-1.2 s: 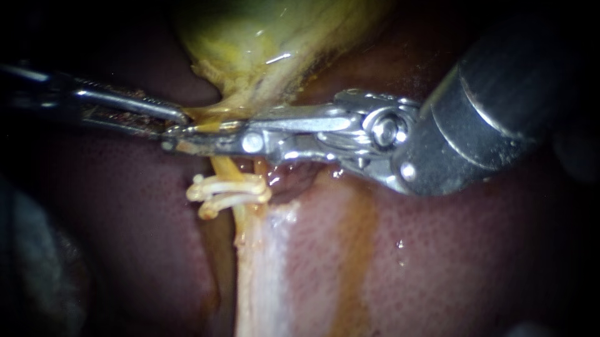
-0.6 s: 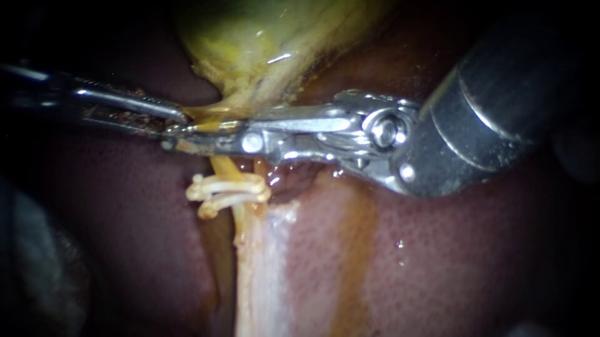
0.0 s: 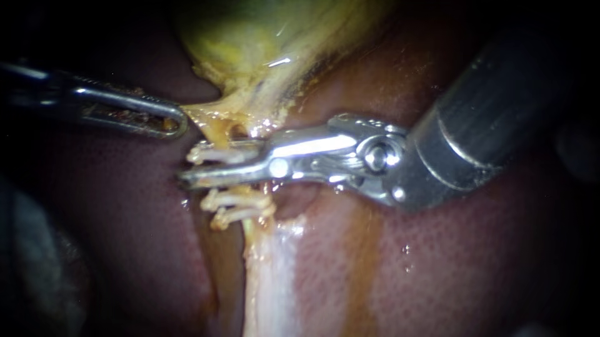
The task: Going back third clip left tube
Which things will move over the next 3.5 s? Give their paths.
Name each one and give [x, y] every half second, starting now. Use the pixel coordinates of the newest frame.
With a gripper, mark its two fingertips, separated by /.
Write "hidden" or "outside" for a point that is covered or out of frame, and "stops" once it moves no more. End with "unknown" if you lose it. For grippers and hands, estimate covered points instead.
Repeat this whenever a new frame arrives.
white surgical clip: [222, 154] [215, 158] [213, 158] [213, 158] [217, 159] [228, 165] [242, 174] [247, 177]
white surgical clip: [235, 199] [232, 199] [232, 200] [232, 200] [235, 201] [243, 208] [250, 218] [253, 221]
white surgical clip: [242, 215] [240, 214] [239, 214] [239, 214] [242, 216] [248, 223] [256, 233] [258, 236]
yellow-green gallbladder: [277, 46] [277, 47] [277, 47] [277, 47] [277, 48] [280, 53] [283, 57] [284, 58]
yellowish duct: [231, 180] [228, 180] [230, 179] [230, 179] [232, 180] [242, 186] [253, 194] [256, 198]
left gripper: [187, 125]/[184, 116] [186, 125]/[183, 116] [186, 124]/[183, 116] [186, 124]/[183, 116] [190, 125]/[187, 117] [206, 131]/[204, 122] [224, 139]/[222, 130] [231, 143]/[229, 133]
right gripper: [190, 155]/[178, 179] [243, 137]/[223, 192] [312, 150]/[314, 213] [360, 163]/[365, 230] [382, 166]/[387, 232] [391, 152]/[394, 217] stops

